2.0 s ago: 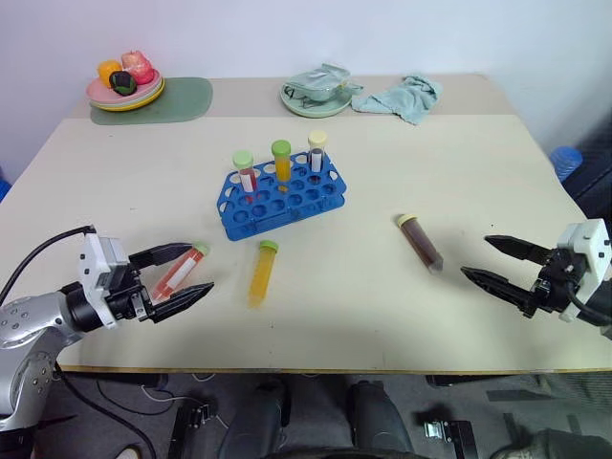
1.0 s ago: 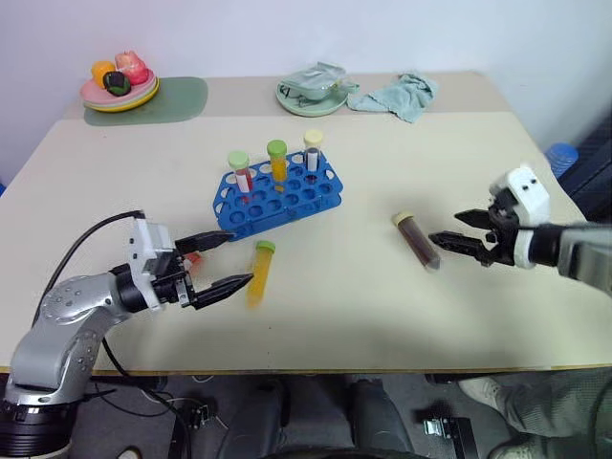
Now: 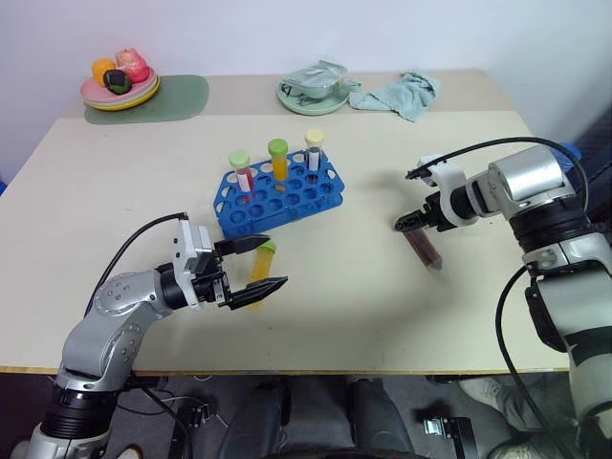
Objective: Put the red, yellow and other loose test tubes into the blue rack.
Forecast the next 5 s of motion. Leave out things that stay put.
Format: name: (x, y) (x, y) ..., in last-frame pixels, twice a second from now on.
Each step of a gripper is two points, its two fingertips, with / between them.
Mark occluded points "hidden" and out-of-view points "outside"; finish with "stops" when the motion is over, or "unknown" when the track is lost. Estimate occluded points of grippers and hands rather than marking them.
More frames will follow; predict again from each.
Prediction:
dark brown test tube with cream cap: (419, 243) (421, 238) (357, 189) (317, 147) (318, 155) (319, 161) (308, 163) (312, 162) (312, 167) (310, 178) (324, 177)
yellow test tube with green cap: (261, 273) (261, 273) (261, 273) (251, 275) (248, 276) (246, 277) (246, 277) (246, 277) (246, 277) (246, 277) (256, 273)
red test tube with light green cap: hidden hidden hidden hidden hidden (161, 277) (161, 277) (161, 277) (161, 277) (161, 277) (174, 272)
blue test tube rack: (277, 195) (277, 195) (277, 195) (267, 196) (263, 197) (260, 197) (260, 197) (260, 197) (260, 197) (260, 197) (274, 195)
left gripper: (271, 237)/(288, 278) (268, 241)/(286, 282) (264, 239)/(283, 280) (246, 245)/(268, 283) (232, 246)/(259, 283) (222, 247)/(251, 283) (222, 249)/(252, 284) (223, 248)/(252, 284) (223, 244)/(253, 279) (221, 233)/(254, 263) (204, 206)/(245, 224)
right gripper: (400, 222)/(395, 228) (404, 219)/(398, 228) (342, 166)/(334, 172) (330, 116)/(304, 122) (334, 127)/(309, 131) (338, 137)/(313, 138) (324, 139)/(299, 140) (328, 138)/(303, 140) (328, 140)/(302, 146) (330, 133)/(298, 157) (398, 197)/(384, 239)

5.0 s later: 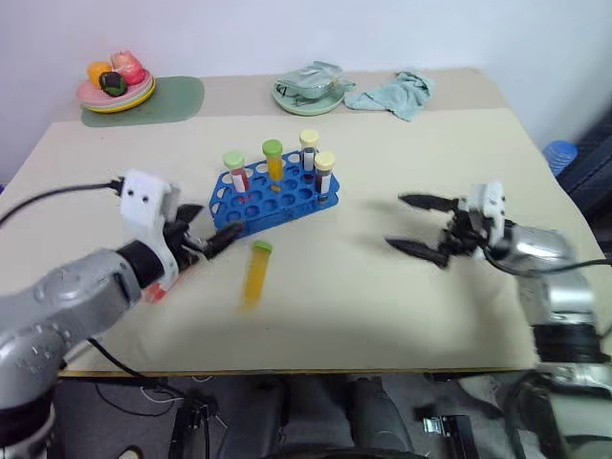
yellow test tube with green cap: (256, 273) (260, 273) (260, 273) (260, 273) (259, 272) (257, 263) (254, 212) (273, 160) (294, 169) (300, 182) (297, 185)
left gripper: (204, 206)/(245, 224) (258, 235)/(266, 239) (275, 240)/(285, 249) (269, 239)/(283, 243) (257, 245)/(274, 245) (255, 235)/(273, 236) (256, 178)/(276, 180) (265, 124)/(292, 131) (291, 134)/(313, 146) (279, 150)/(304, 160) (232, 146)/(268, 154)
right gripper: (398, 197)/(384, 239) (396, 229)/(399, 280) (388, 241)/(394, 296) (386, 237)/(390, 293) (386, 235)/(389, 291) (384, 230)/(388, 286) (386, 226)/(389, 281) (389, 204)/(381, 252) (405, 187)/(385, 228) (409, 188)/(386, 228) (400, 190)/(379, 230)

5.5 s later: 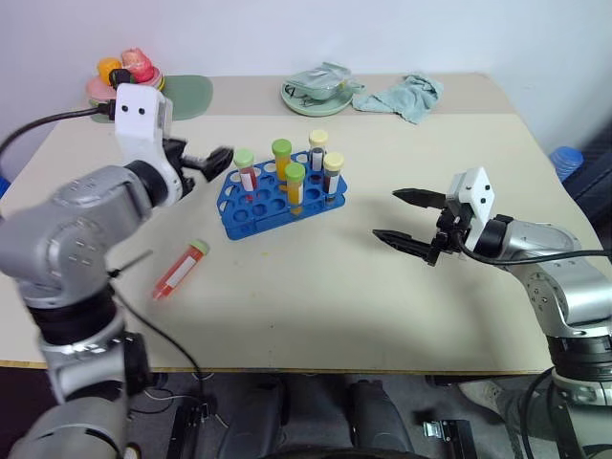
red test tube with light green cap: (181, 270) (176, 272) (176, 272) (176, 272) (176, 273) (208, 216) (240, 151) (258, 174) (257, 178) (256, 183) (259, 188)
left gripper: (185, 142)/(232, 149) (185, 231)/(194, 237) (195, 249)/(204, 257) (195, 249)/(207, 260) (186, 251)/(197, 261) (205, 191)/(229, 203) (220, 124)/(253, 127) (243, 155)/(272, 158) (241, 160)/(270, 163) (240, 164)/(268, 167) (243, 170)/(272, 173)
right gripper: (392, 192)/(372, 231) (374, 209)/(361, 252) (360, 231)/(358, 284) (349, 234)/(352, 291) (348, 236)/(352, 293) (350, 228)/(351, 281) (373, 186)/(354, 224) (382, 190)/(360, 228) (385, 188)/(363, 226) (389, 186)/(366, 224) (390, 186)/(367, 224)

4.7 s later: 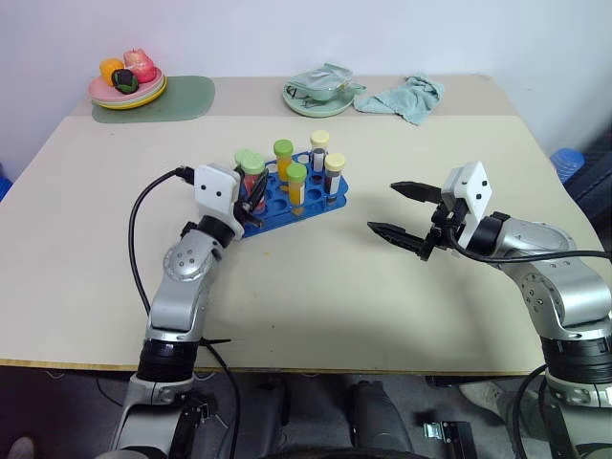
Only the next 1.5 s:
red test tube with light green cap: (255, 185) (262, 195) (266, 205) (266, 205)
left gripper: (239, 166)/(268, 169) (245, 180)/(277, 184) (244, 192)/(279, 203) (236, 188)/(270, 206)

